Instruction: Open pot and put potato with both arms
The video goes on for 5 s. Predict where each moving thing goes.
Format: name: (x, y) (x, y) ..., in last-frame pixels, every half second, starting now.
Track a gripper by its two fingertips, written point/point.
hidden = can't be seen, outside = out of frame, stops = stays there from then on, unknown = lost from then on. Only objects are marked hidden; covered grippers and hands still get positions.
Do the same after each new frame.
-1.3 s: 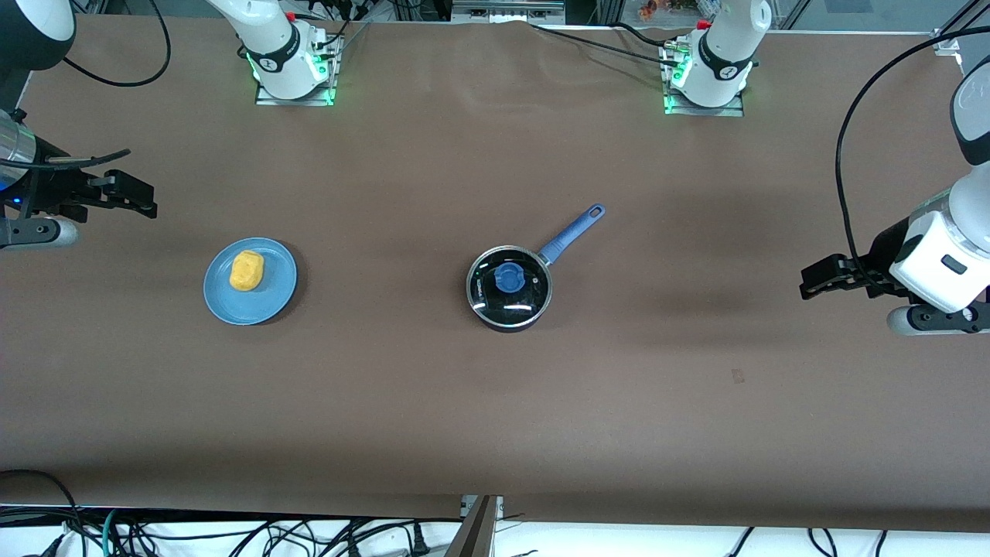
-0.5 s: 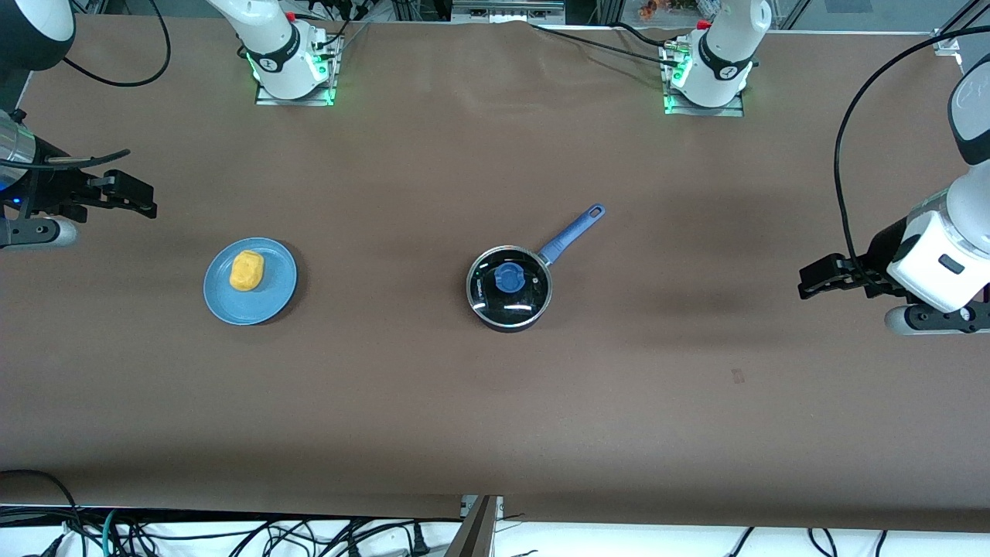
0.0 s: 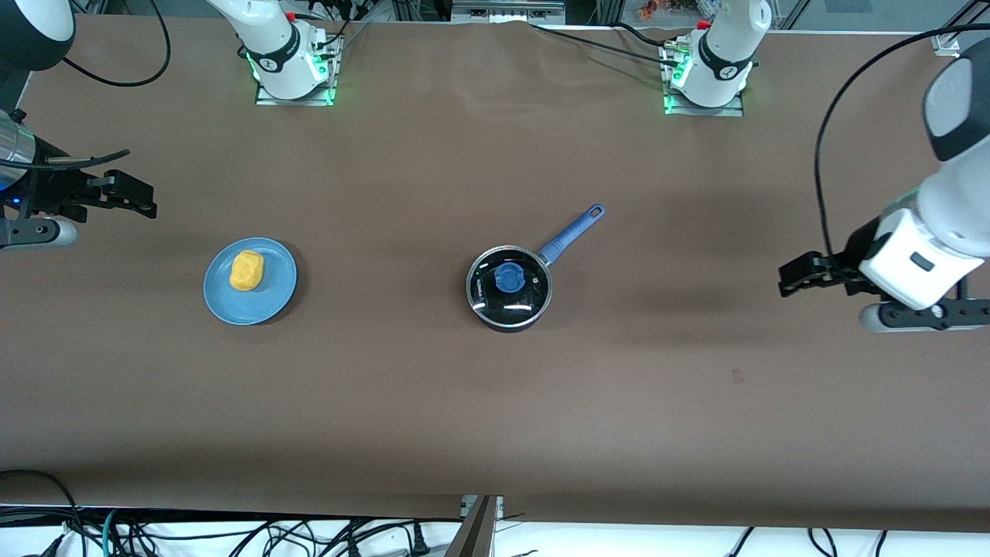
robot's left gripper: (781, 290)/(842, 288) (692, 280)/(751, 272) (606, 285)/(657, 267) (546, 301)/(590, 277) (513, 303)/(551, 276) (498, 301)/(533, 276) (494, 298)/(529, 273) (497, 297)/(526, 276) (499, 295)/(522, 278) (500, 295)/(521, 279) (510, 297)/(532, 280)
robot's right gripper: (88, 217)/(152, 213) (88, 217)/(151, 213) (92, 226)/(153, 224) (117, 252)/(171, 251) (164, 280)/(211, 278) (205, 281)/(247, 279) (218, 277)/(258, 274) (223, 275)/(262, 272) (232, 275)/(261, 273) (225, 280)/(250, 278) (223, 287)/(249, 285)

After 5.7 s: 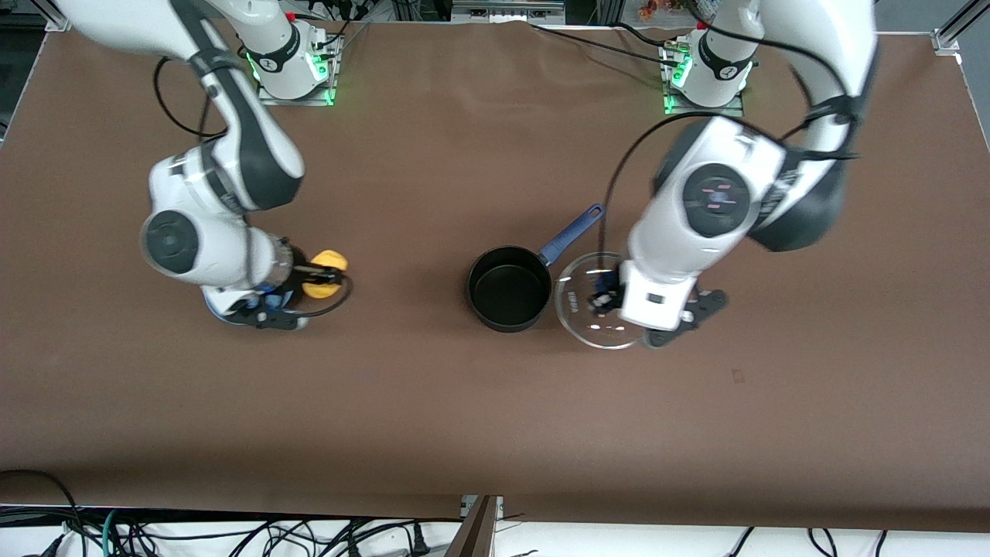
yellow potato: (323, 274) (421, 271) (483, 271) (491, 279) (495, 287) (501, 306) (525, 302) stops
glass lid with blue knob: (603, 300) (700, 305) (768, 312) (759, 318) (745, 323) (731, 320) stops
robot's left gripper: (602, 310)/(629, 294) (696, 314)/(727, 301) (766, 319)/(797, 313) (758, 333)/(788, 329) (743, 330)/(770, 326) (726, 322)/(751, 319) (723, 323)/(751, 319) (727, 328)/(763, 324) (752, 312)/(794, 307) (782, 282)/(830, 276) (807, 258)/(861, 251)
robot's right gripper: (312, 276)/(338, 280) (408, 272)/(433, 282) (473, 269)/(494, 282) (494, 266)/(514, 280) (491, 265)/(515, 282) (459, 267)/(496, 289) (341, 283)/(391, 288) (194, 293)/(251, 281) (125, 259)/(190, 250) (76, 221)/(146, 215) (101, 197)/(166, 194)

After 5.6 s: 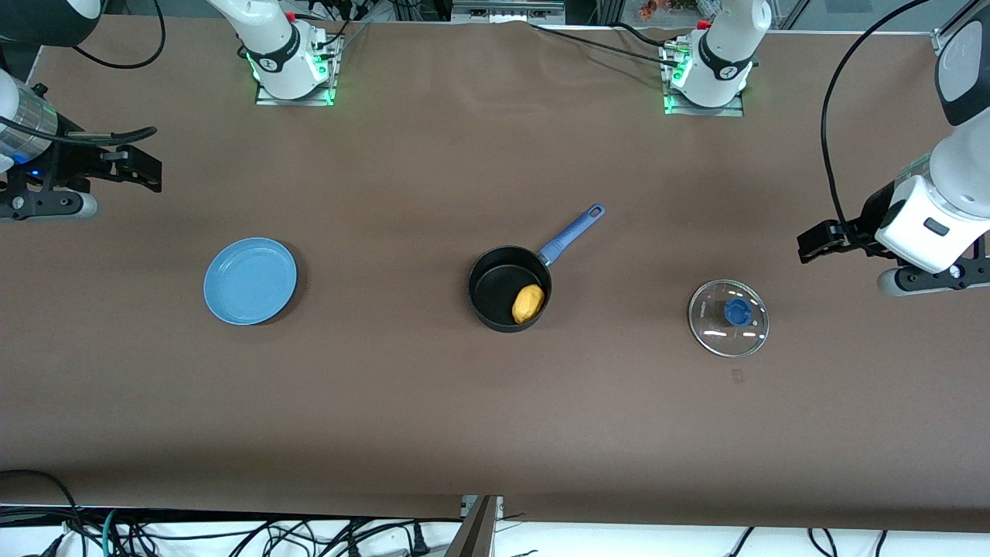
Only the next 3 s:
robot's left gripper: (802, 257)/(862, 250) (798, 256)/(858, 249) (793, 256)/(853, 249) (797, 246)/(858, 240) (794, 237)/(855, 232) (810, 215)/(873, 209) (812, 210)/(874, 204)

